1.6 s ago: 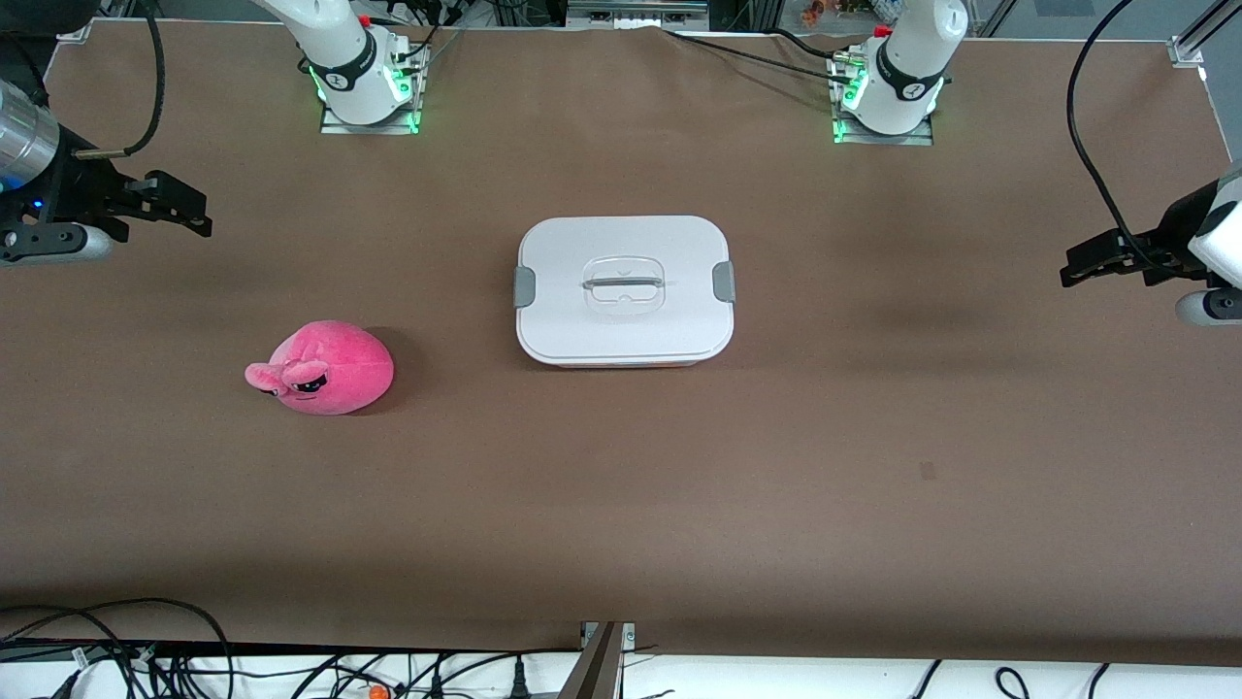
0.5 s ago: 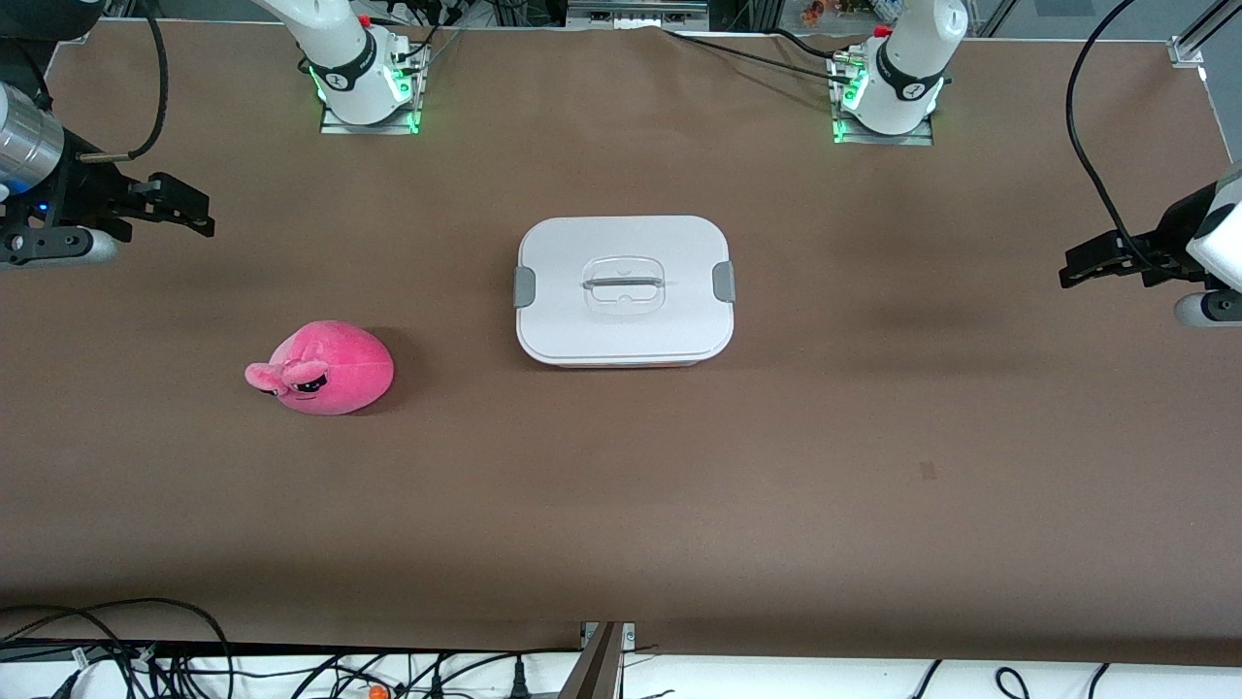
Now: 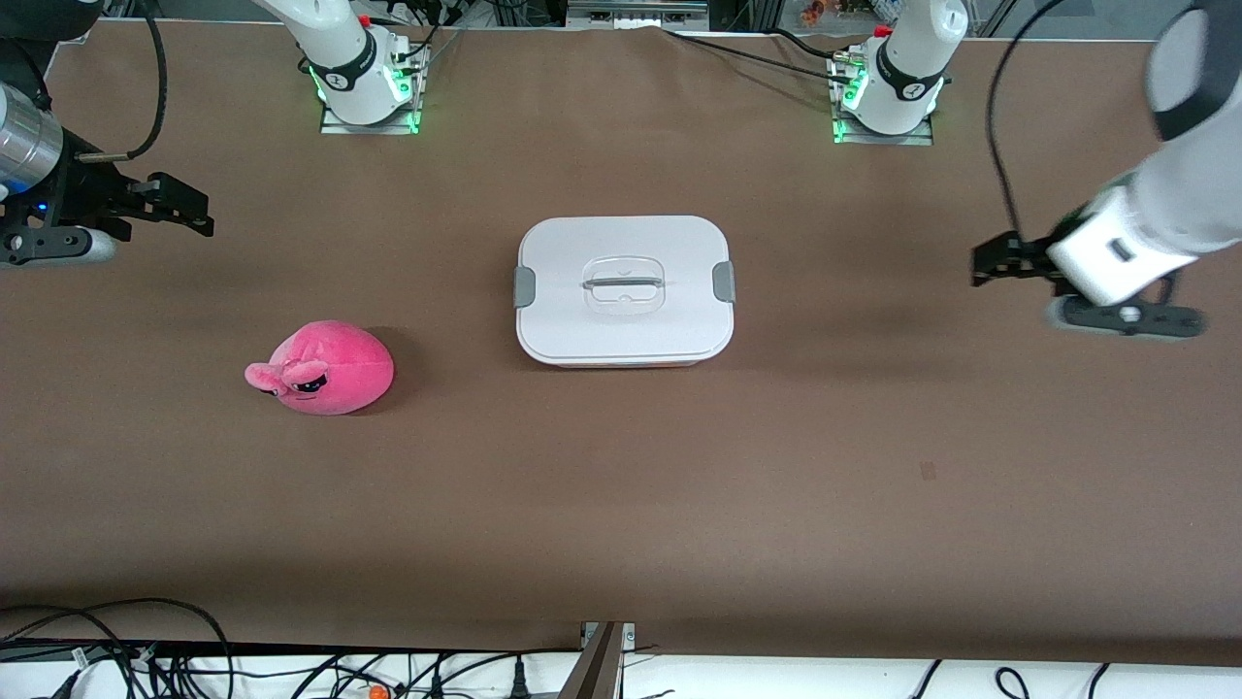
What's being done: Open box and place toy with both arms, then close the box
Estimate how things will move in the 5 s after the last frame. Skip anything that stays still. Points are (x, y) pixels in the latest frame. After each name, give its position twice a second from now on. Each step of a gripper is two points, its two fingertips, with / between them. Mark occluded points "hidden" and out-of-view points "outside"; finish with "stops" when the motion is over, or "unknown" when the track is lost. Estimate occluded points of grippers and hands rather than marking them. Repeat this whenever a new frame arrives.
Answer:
white box lid with grey clips: (625, 289) (625, 289) (625, 289) (625, 289) (625, 289) (625, 289) (623, 286) (647, 274) (804, 322) (938, 333) (1068, 341)
pink plush toy: (324, 367) (324, 367) (324, 367) (324, 367) (324, 367) (324, 367) (324, 367) (326, 367) (333, 344) (413, 302) (500, 259)
robot's left gripper: (979, 279)/(1054, 287) (795, 245)/(861, 276) (668, 234)/(707, 285) (613, 247)/(630, 297) (614, 257)/(626, 305) (615, 264)/(621, 288) (618, 272)/(619, 275) (640, 258)/(640, 262) (789, 293)/(792, 297) (992, 339)/(996, 343) (1113, 335)/(1117, 339)
robot's right gripper: (132, 233)/(207, 229) (134, 234)/(209, 229) (180, 277)/(249, 273) (230, 320)/(291, 317) (258, 351)/(314, 348) (265, 361)/(321, 358) (289, 363)/(320, 361) (301, 363)/(309, 362) (298, 344)/(303, 343) (392, 304)/(398, 301) (506, 243)/(510, 239)

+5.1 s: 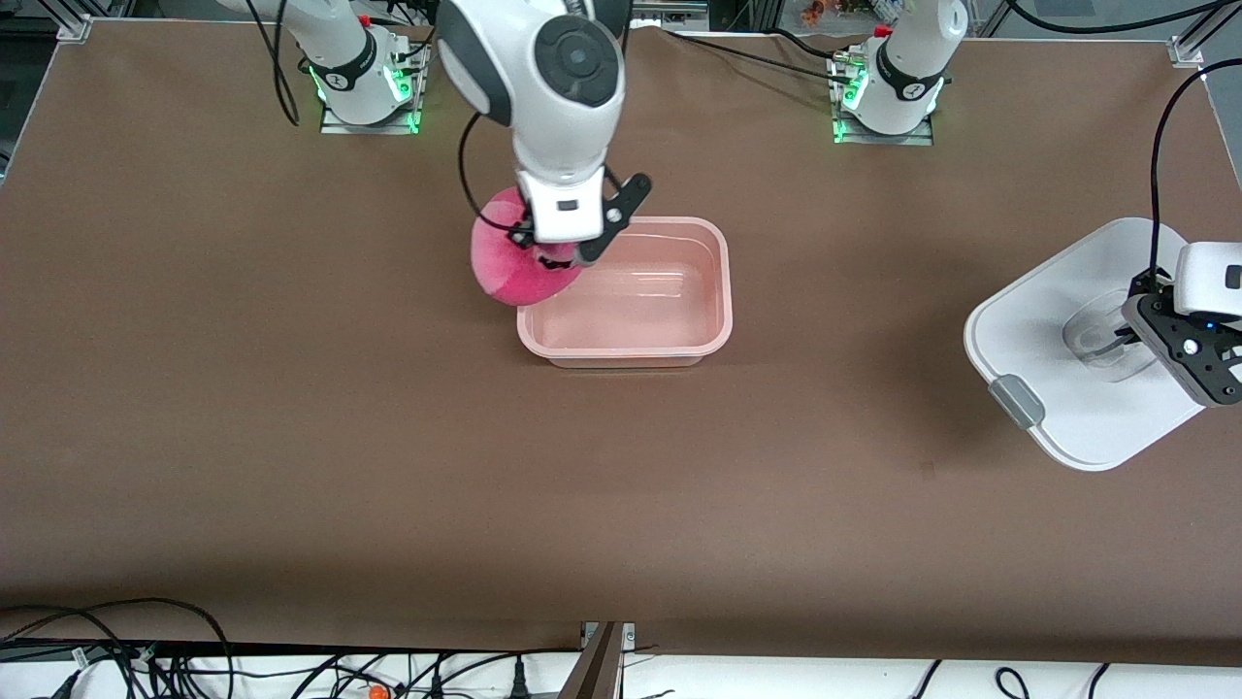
white box lid with grey clips: (1106, 344) (1102, 344) (1098, 344) (1078, 343) (999, 338) (904, 332) (751, 301) (659, 284) (628, 285) stops
pink plush toy: (526, 247) (548, 267) (570, 287) (593, 303) (618, 303) (639, 303) (639, 303) hidden hidden hidden hidden
robot's left gripper: (1126, 333)/(1130, 337) (1115, 333)/(1118, 337) (1113, 333)/(1116, 337) (1111, 333)/(1115, 337) (1085, 334)/(1088, 339) (906, 320)/(907, 325) (749, 291)/(749, 296) (647, 266)/(647, 270) (624, 271)/(624, 275) stops
robot's right gripper: (537, 233)/(540, 229) (587, 241)/(589, 236) (597, 265)/(598, 261) (607, 301)/(612, 283) (586, 289)/(622, 252) (404, 296)/(478, 263) (221, 256)/(297, 245) (161, 232)/(235, 228) stops

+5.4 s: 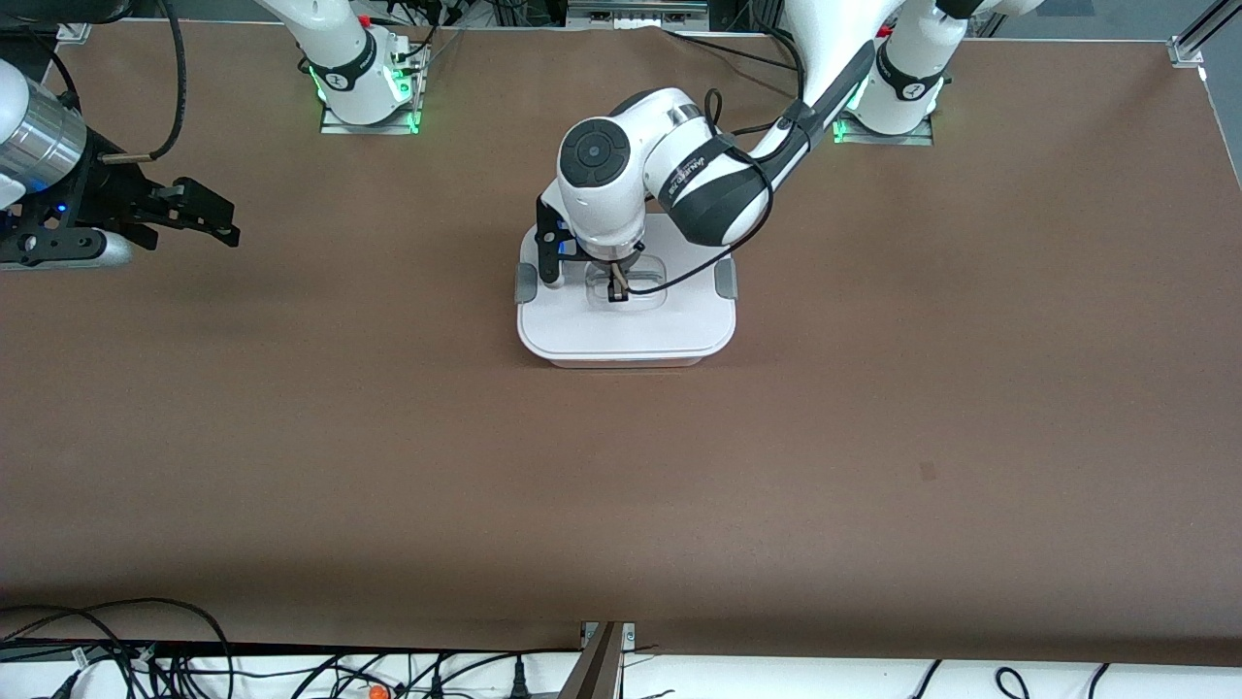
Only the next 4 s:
robot's left gripper: (620, 277)/(621, 281) (619, 275)/(620, 285) (619, 265)/(628, 313) (741, 323)/(774, 382) (904, 371)/(961, 424) (1072, 344)/(1162, 387) (1121, 305)/(1211, 315) (1103, 276)/(1189, 281) (1093, 283)/(1175, 285)

